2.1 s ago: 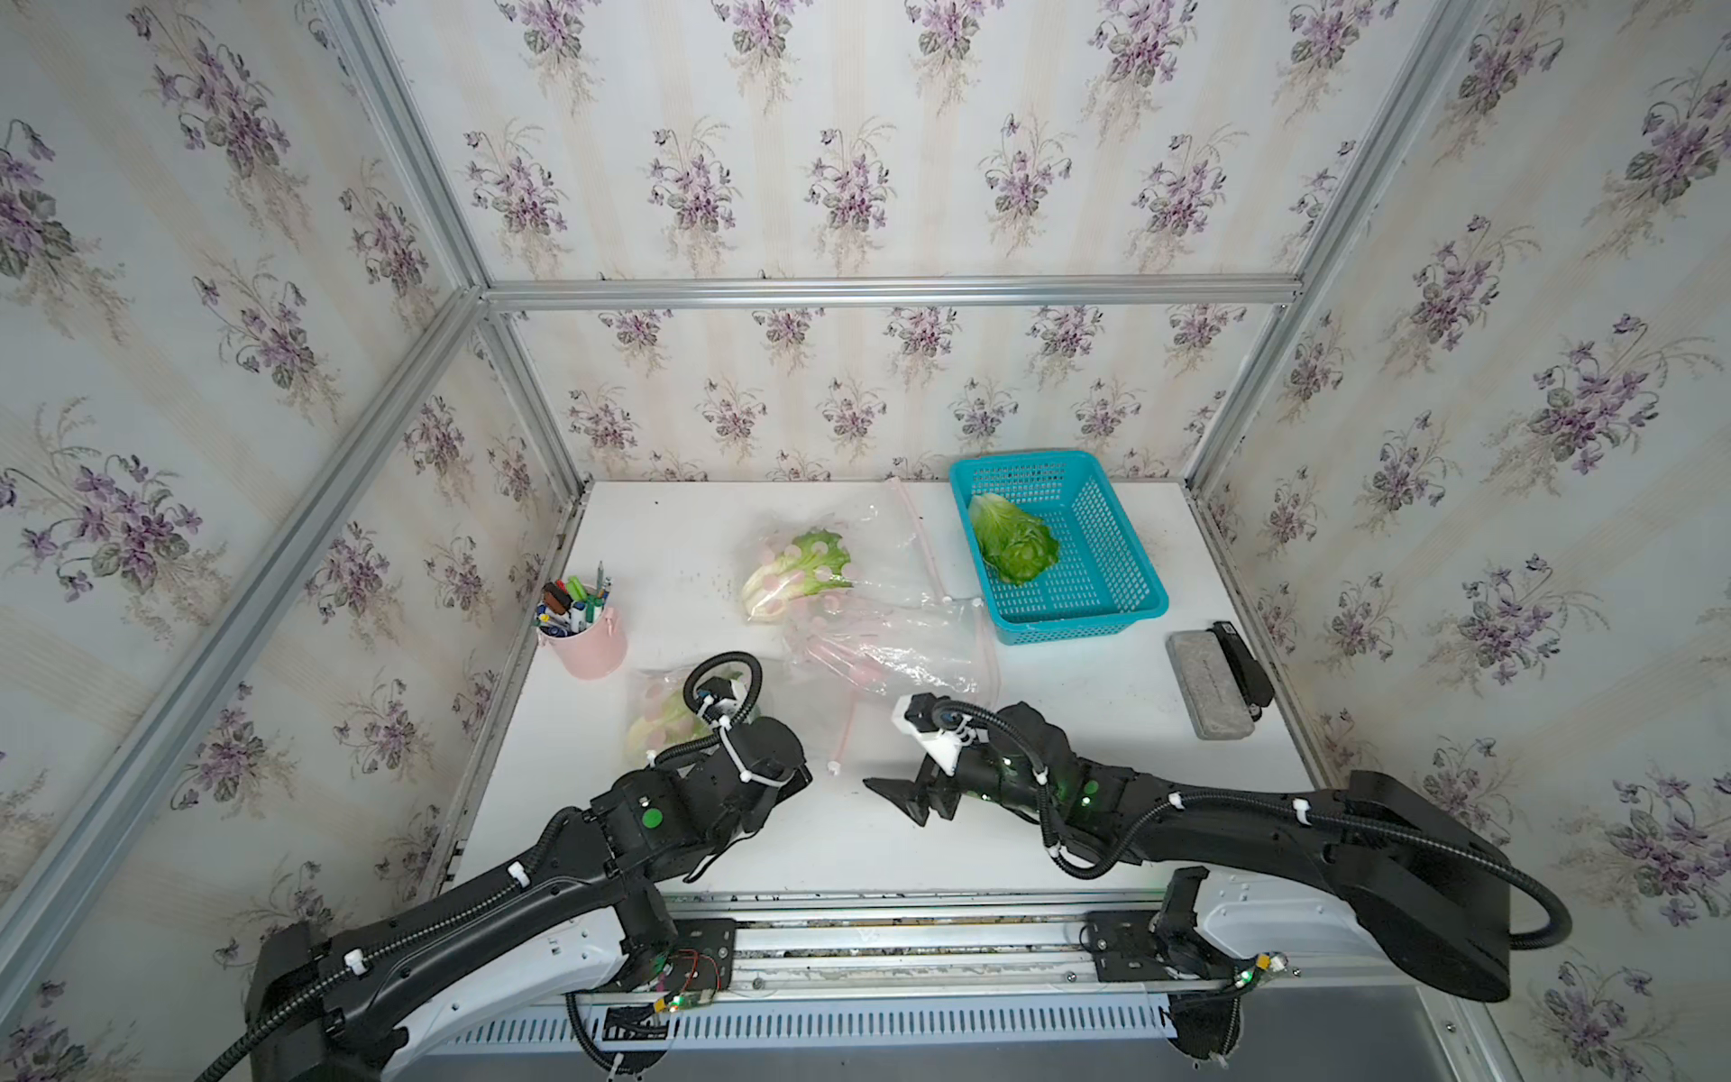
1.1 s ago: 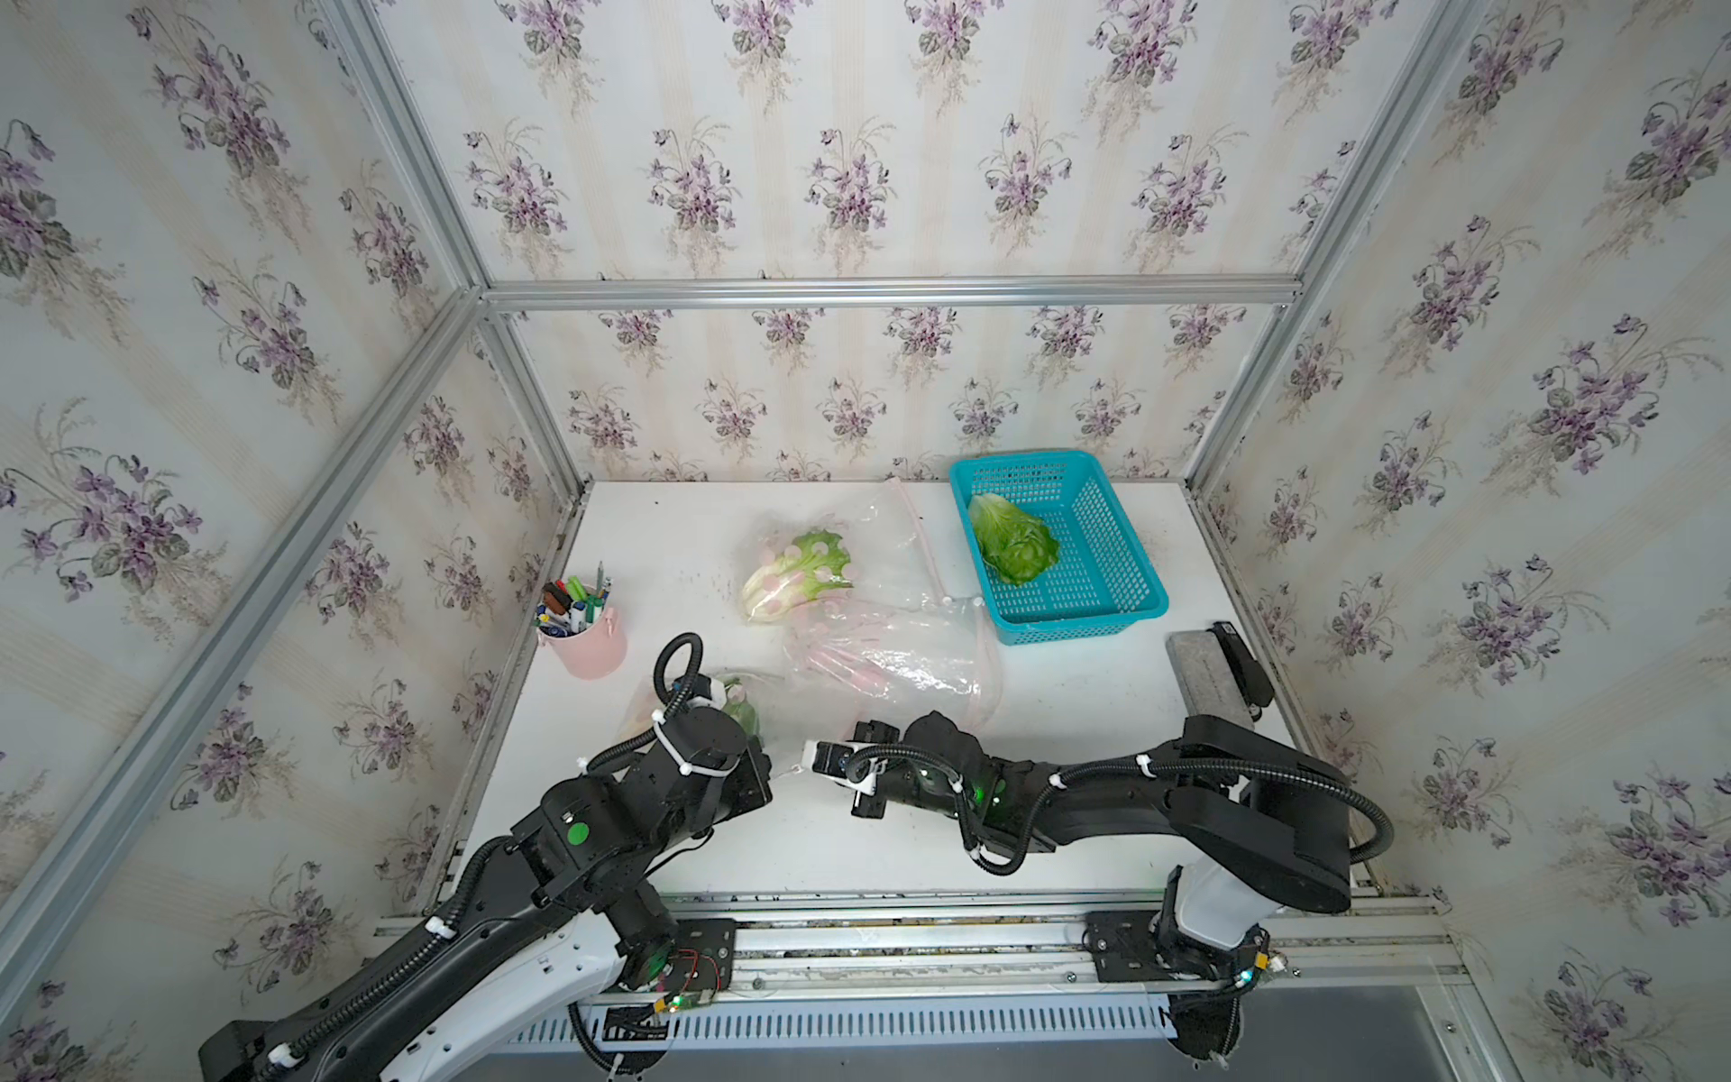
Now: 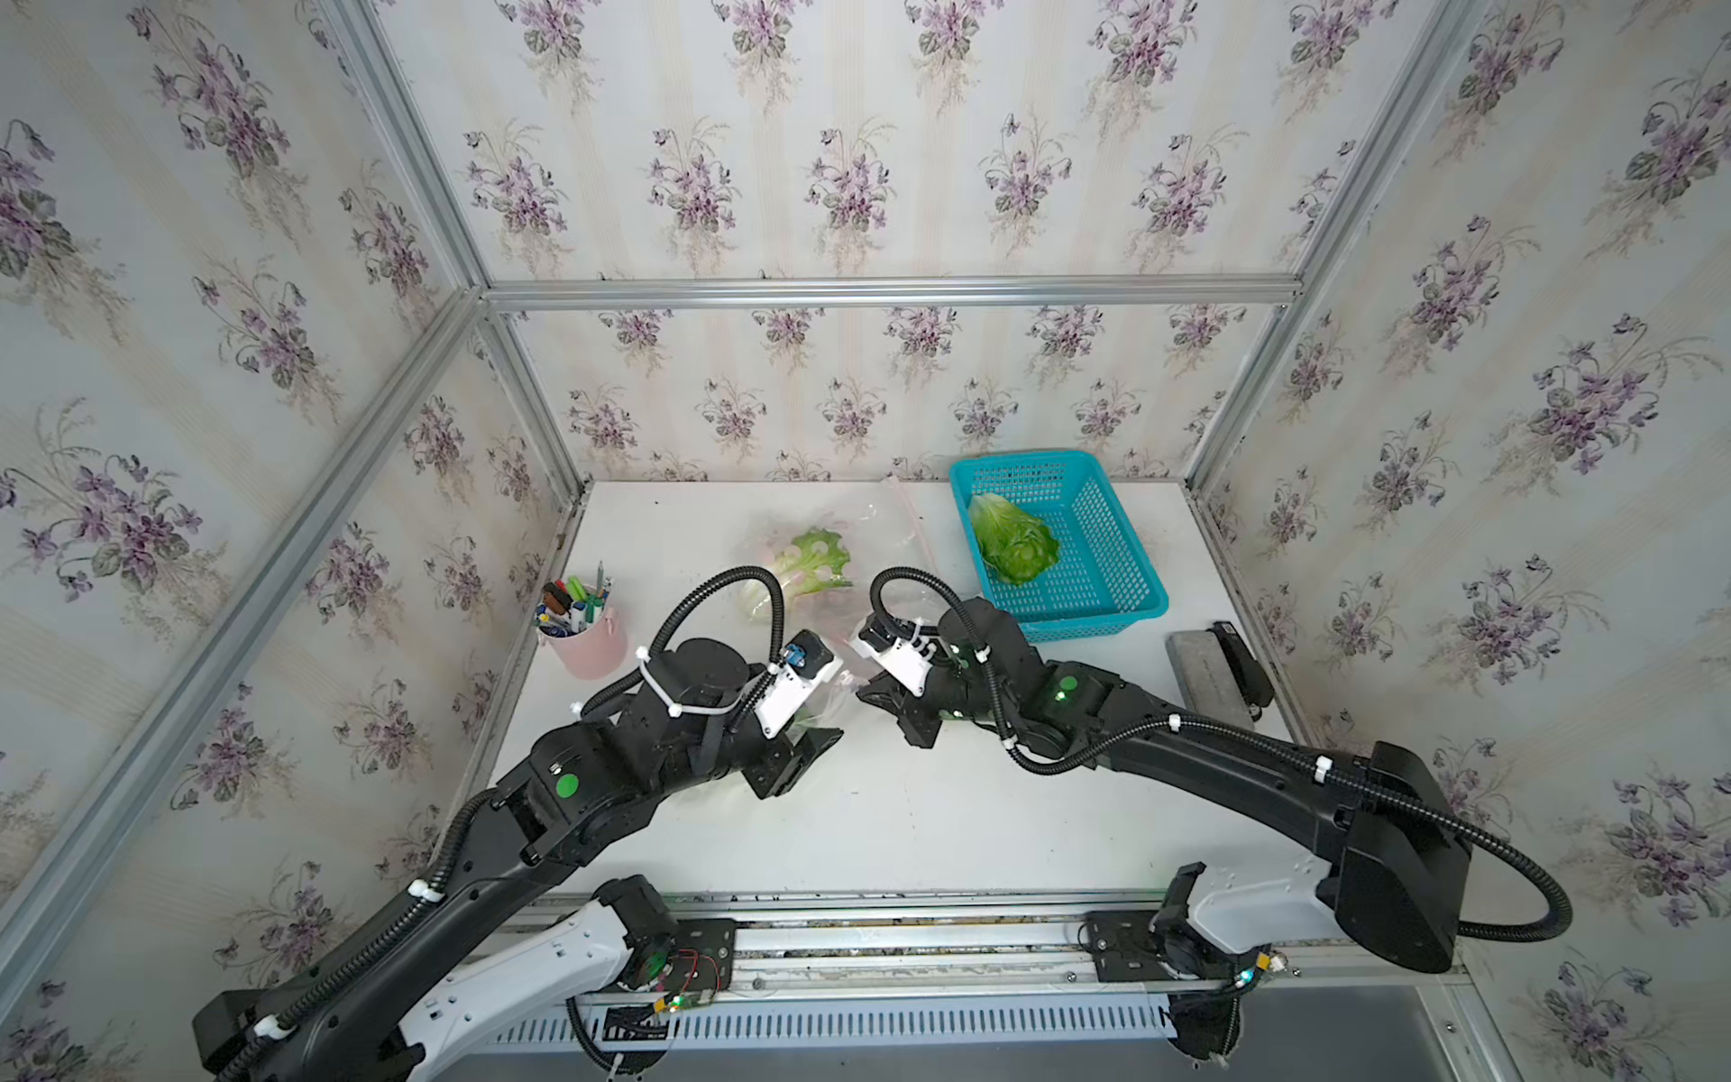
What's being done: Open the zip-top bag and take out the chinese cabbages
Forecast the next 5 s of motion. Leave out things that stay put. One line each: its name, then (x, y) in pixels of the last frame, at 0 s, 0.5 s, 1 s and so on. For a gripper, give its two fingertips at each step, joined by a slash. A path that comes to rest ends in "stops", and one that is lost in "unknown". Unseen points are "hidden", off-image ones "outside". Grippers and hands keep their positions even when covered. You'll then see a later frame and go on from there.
pale green chinese cabbage: (730, 755) (749, 760) stops
robot's left gripper: (808, 690)/(840, 733) (839, 691)/(861, 724) (835, 694)/(847, 710) (832, 684)/(851, 708) (829, 679)/(845, 698) (836, 677)/(845, 688) (843, 686)/(844, 687) (851, 705)/(852, 706) (851, 714)/(852, 715) (848, 713)/(849, 714) (836, 707)/(836, 708)
robot's right gripper: (859, 693)/(861, 689) (861, 695)/(863, 691) (862, 696)/(864, 692) (862, 699)/(863, 695) (863, 702)/(864, 699) (863, 705)/(865, 701) (867, 716)/(871, 704) (868, 735)/(875, 689) (854, 721)/(855, 699) stops

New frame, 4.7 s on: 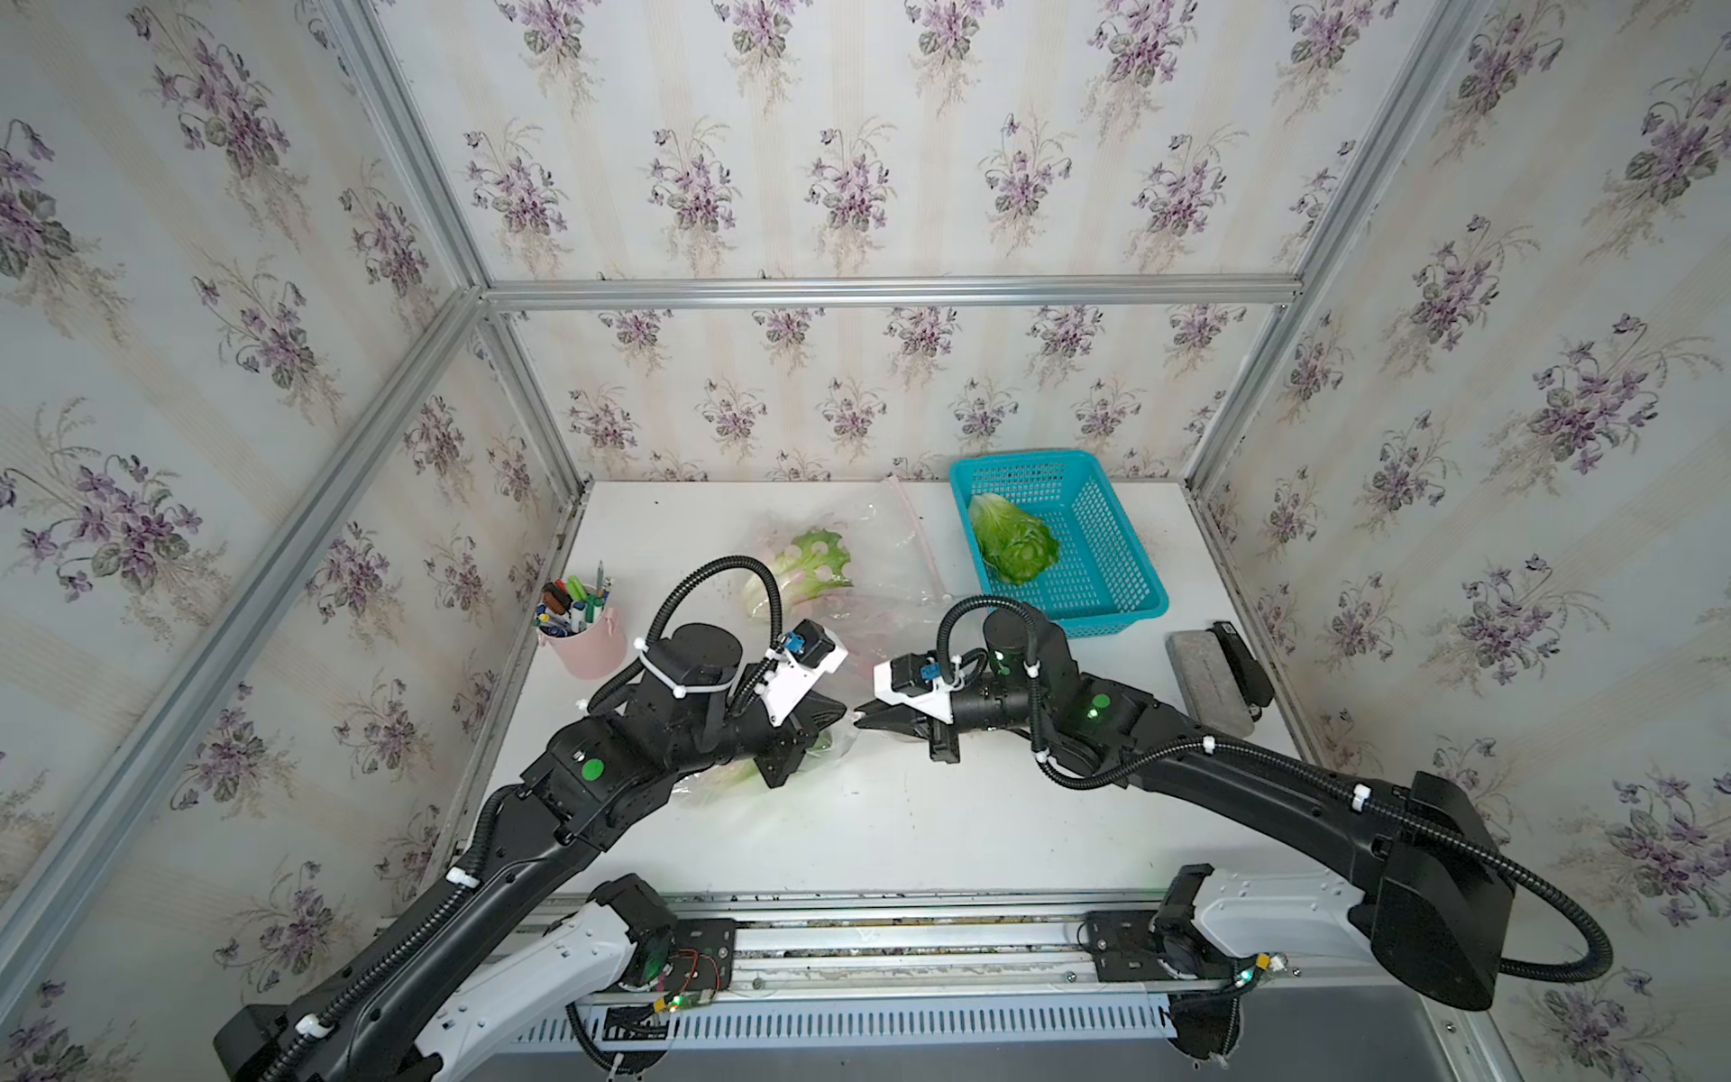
pale green chinese cabbage: (765, 757) (752, 748) (730, 734) (723, 730) (719, 738) (714, 747) hidden hidden hidden hidden hidden
robot's left gripper: (842, 709)/(843, 710) (823, 698)/(823, 699) (752, 651)/(754, 652) (744, 654)/(746, 654) (780, 685)/(781, 686) (792, 703)/(792, 704) (798, 706)/(799, 707) stops
robot's right gripper: (856, 721)/(856, 716) (865, 732)/(865, 727) (875, 739)/(875, 735) (884, 741)/(885, 734) (897, 724)/(908, 697) (886, 718)/(888, 716) (875, 737)/(876, 735) (866, 733)/(867, 732) (874, 716)/(875, 714) (874, 724)/(875, 722) (858, 720)/(860, 719)

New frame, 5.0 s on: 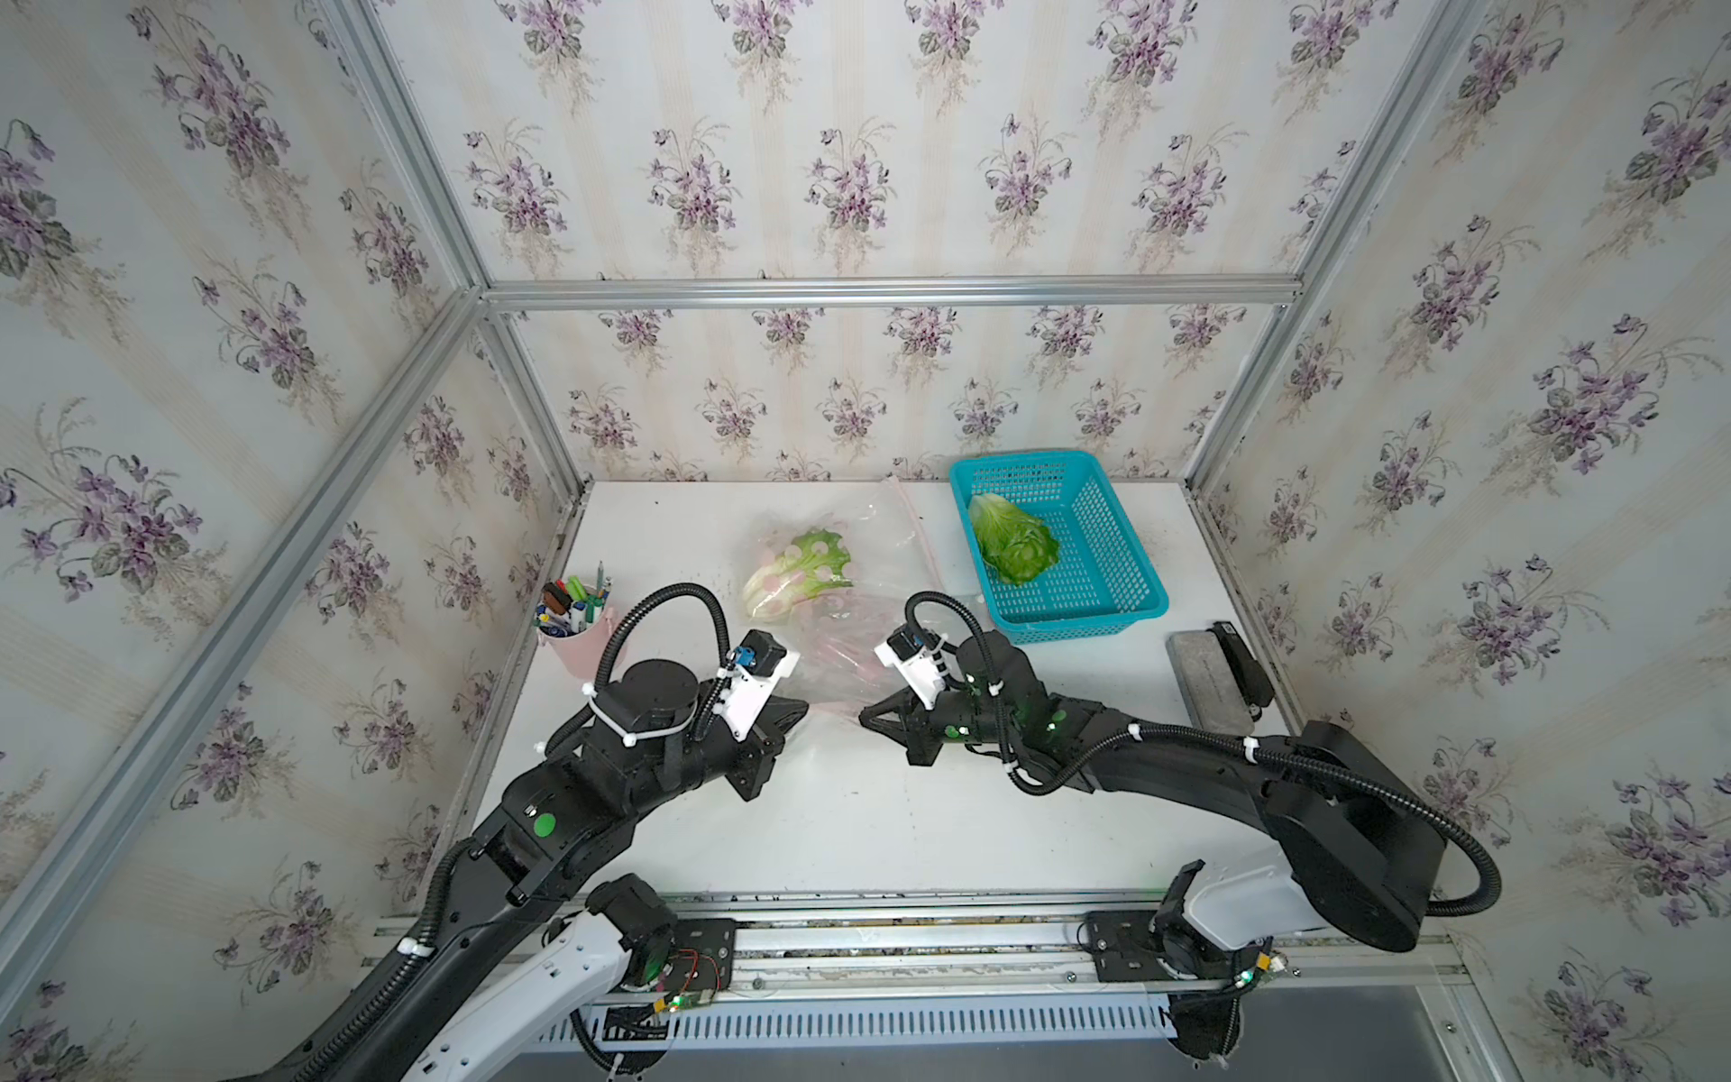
clear zip-top bag: (741, 733) (736, 738) (727, 743) stops
robot's left gripper: (806, 706)/(807, 708) (807, 710)/(808, 711) (809, 721)/(810, 722) (810, 721)/(811, 722) (811, 721)/(812, 721) (809, 724)/(810, 725) (689, 667)/(767, 664) (666, 721)/(699, 705) (695, 721)/(713, 712) stops
robot's right gripper: (860, 720)/(862, 718) (842, 761)/(847, 753) (811, 764)/(831, 739) (816, 705)/(841, 690) (801, 724)/(816, 714) (782, 731)/(805, 714) (792, 756)/(813, 724) (792, 757)/(808, 725) (771, 769)/(781, 731) (770, 766)/(787, 737) (752, 764)/(769, 737)

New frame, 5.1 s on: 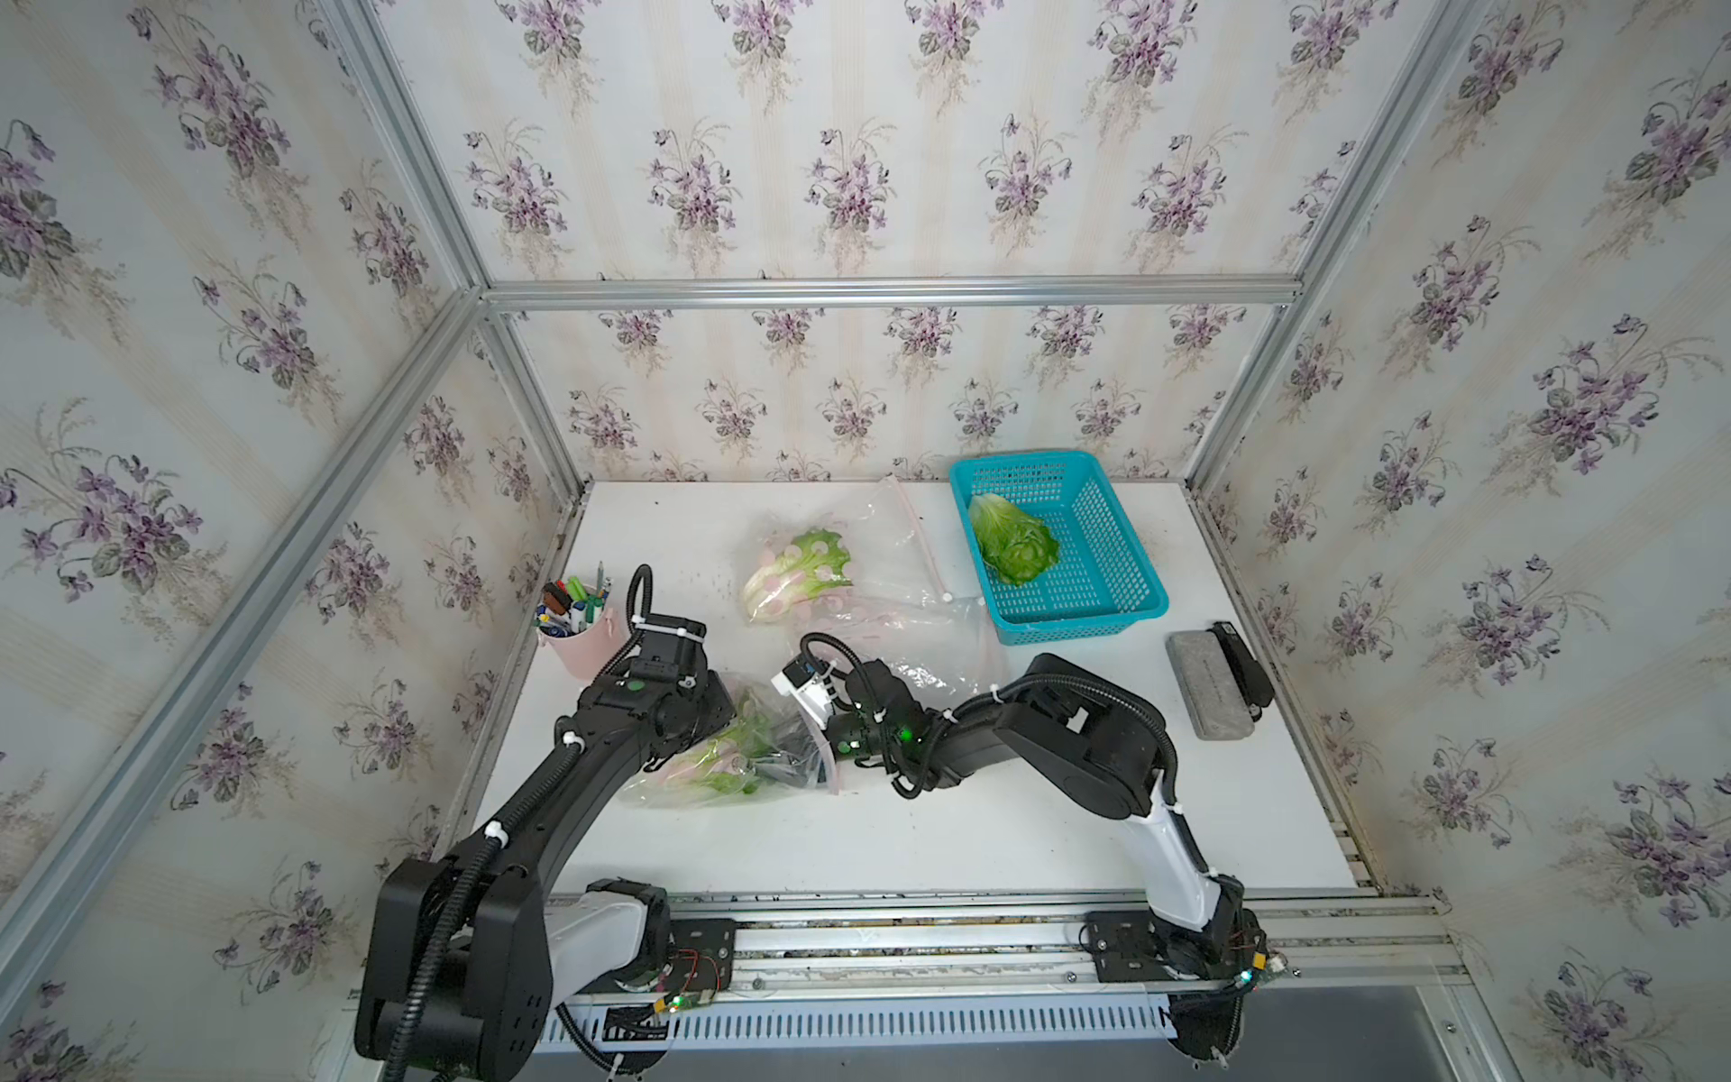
pale green chinese cabbage: (703, 763) (722, 764) (741, 755) (755, 750) (765, 752) (775, 756) (780, 761) (791, 761) (844, 724) (905, 684) (1014, 613)
clear zip-top bag: (719, 747) (732, 746) (748, 743) (759, 741) (765, 741) (767, 743) (769, 747) (770, 747) (768, 732) (765, 724) (766, 753)
robot's left gripper: (705, 722)/(721, 713) (710, 725)/(720, 719) (683, 725)/(743, 690) (674, 749)/(736, 713) (702, 746)/(746, 714) (722, 719)/(731, 712) (721, 716)/(724, 713) (693, 720)/(695, 719) (663, 730)/(665, 728) (647, 737)/(649, 735) (630, 746)/(634, 742)
robot's right gripper: (749, 765)/(766, 740) (737, 768)/(744, 757) (758, 767)/(759, 766) (793, 767)/(794, 765) (799, 770)/(800, 768) (800, 778)/(801, 777) (805, 777)/(806, 775) (831, 782)/(832, 780) (875, 743)/(876, 741) (940, 696)/(941, 694) (1002, 635)/(1004, 634)

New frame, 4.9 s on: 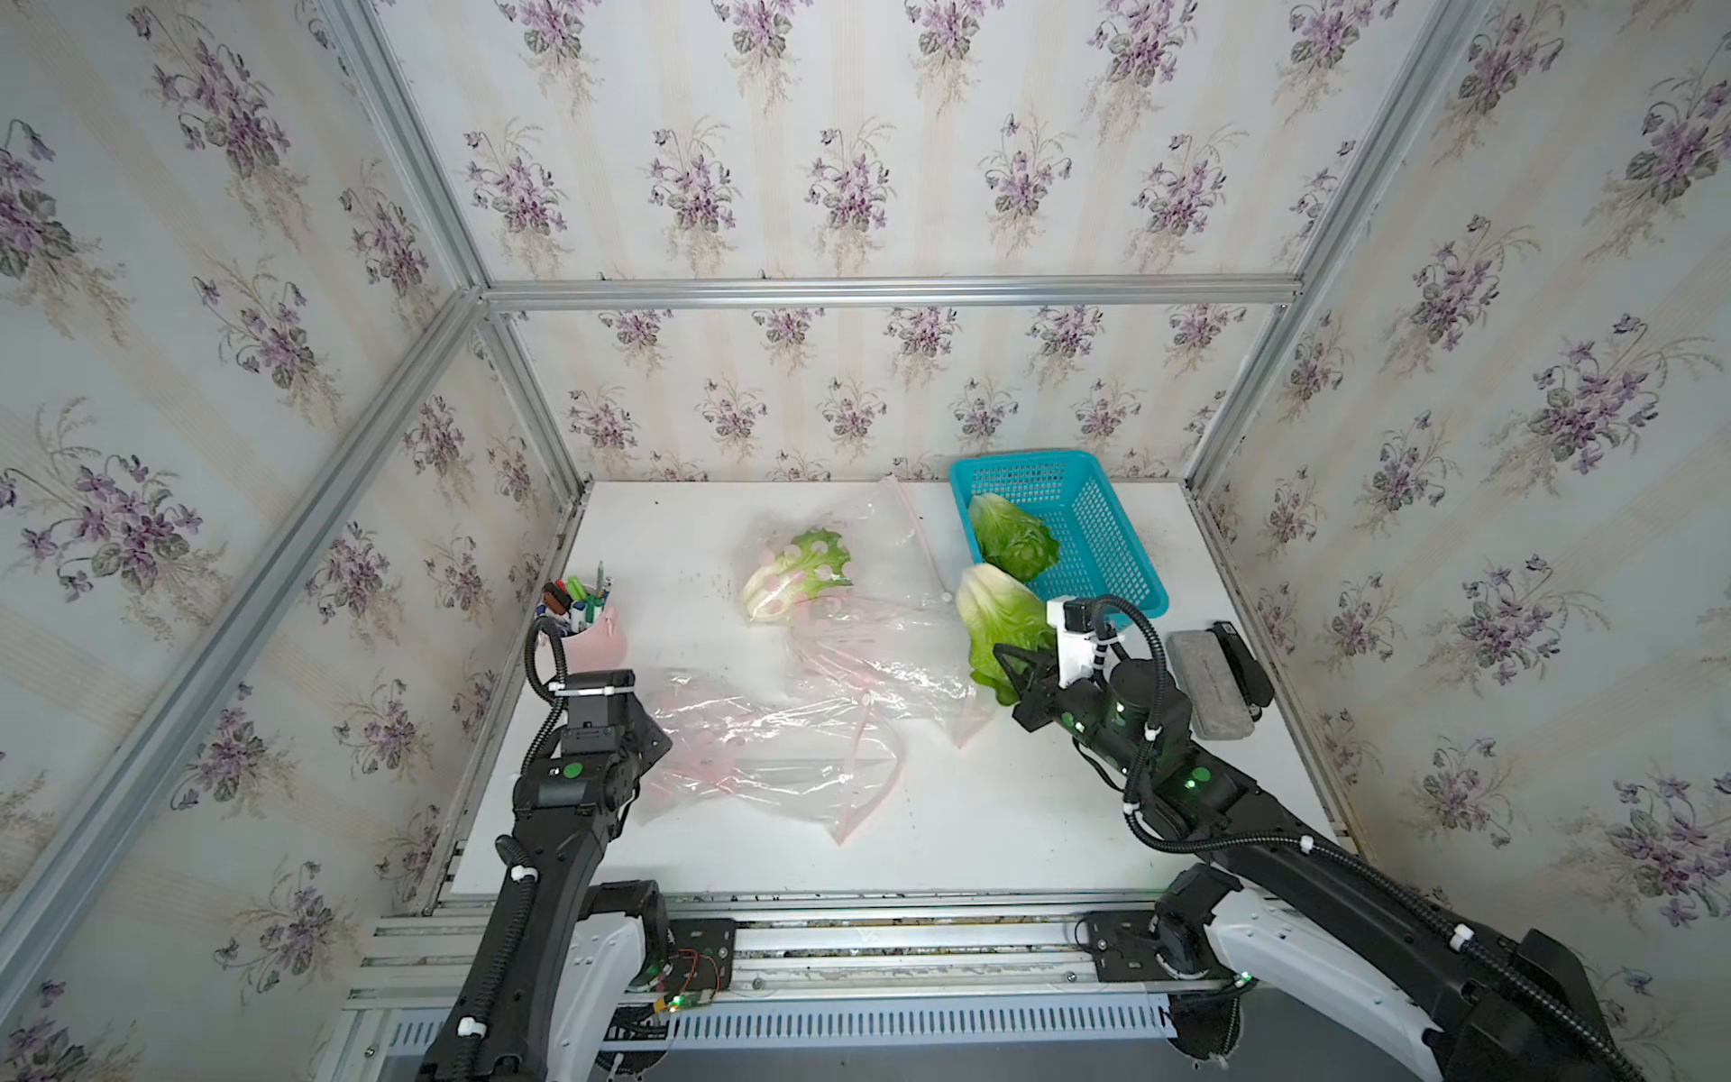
pale green chinese cabbage: (1003, 628) (1082, 517) (1082, 467) (1066, 479) (1054, 518) stops
robot's left gripper: (632, 744)/(633, 744) (603, 752)/(663, 701) (644, 719)/(702, 677) (666, 705)/(724, 672) (669, 706)/(727, 674) (673, 707)/(730, 676) (677, 706)/(733, 676) (679, 698)/(735, 668) (698, 671)/(753, 643) (864, 611)/(905, 605) (902, 637)/(917, 635)
robot's right gripper: (997, 647)/(1000, 646) (1077, 526)/(1079, 527) (1068, 464)/(1070, 465) (1054, 477)/(1056, 477) (1054, 516)/(1056, 517) (1042, 515)/(1044, 516) (1034, 519)/(1059, 532) (1023, 503)/(1067, 522) (1045, 546)/(1083, 562) (1072, 592)/(1109, 601) (1081, 605)/(1118, 612)

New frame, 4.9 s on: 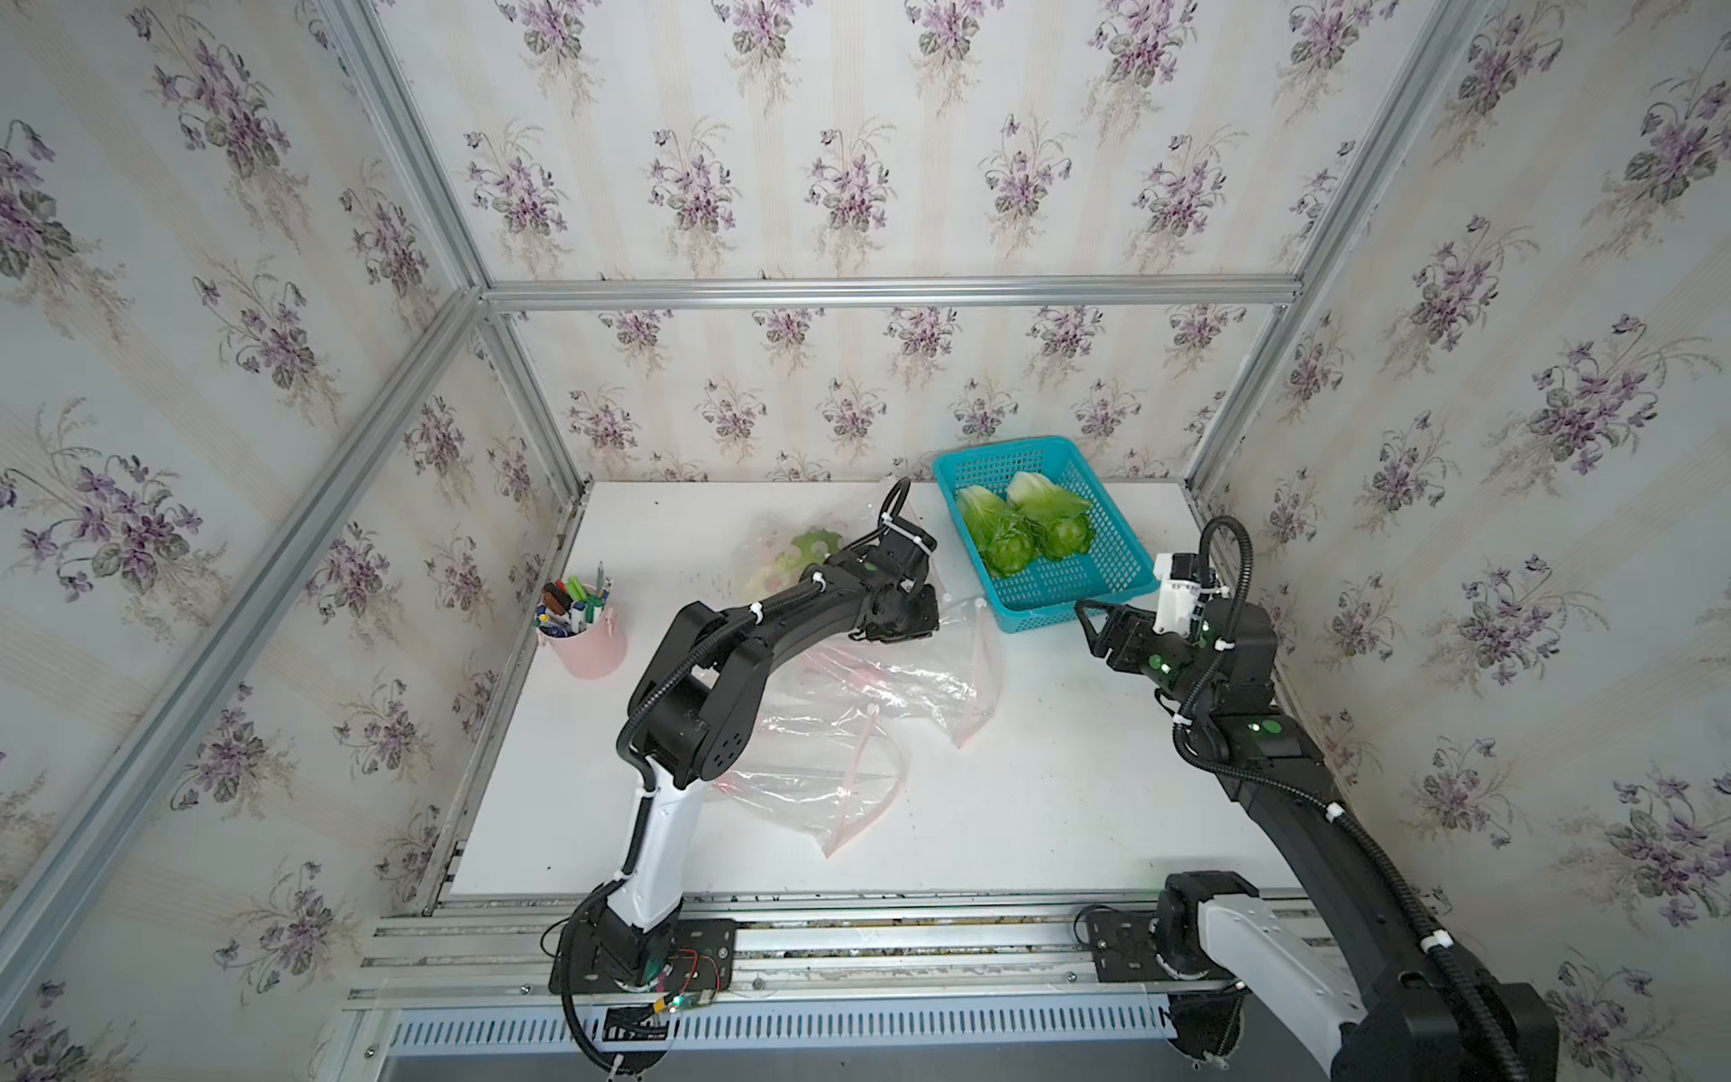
clear zip-top bag: (768, 766) (763, 772) (757, 778) (752, 784) (750, 786) (751, 800) (749, 819) stops
clear zip-top bag: (898, 663) (893, 666) (887, 670) (882, 674) (888, 670) (883, 679) (868, 696) stops
clear zip-top bag: (836, 560) (836, 560) (836, 560) (836, 560) (836, 560) (836, 560) (836, 560) (836, 560) (832, 555) (821, 548) (801, 555)
robot's left gripper: (913, 627)/(928, 624) (840, 667)/(858, 665) (833, 604)/(897, 595) (899, 631)/(933, 602) (905, 606)/(930, 583) (868, 632)/(900, 604) (888, 607)/(929, 576) (896, 618)/(935, 587) (894, 595)/(919, 574) (904, 581)/(906, 579) (850, 598)/(852, 597)
robot's right gripper: (1080, 603)/(1117, 610) (1078, 613)/(1116, 621) (1076, 624)/(1114, 633) (1073, 631)/(1114, 638) (1072, 632)/(1113, 638) (1068, 635)/(1106, 641) (1068, 638)/(1105, 644) (1066, 640)/(1103, 645) (1066, 641)/(1103, 646) (1063, 642)/(1100, 647) (1055, 646)/(1087, 648)

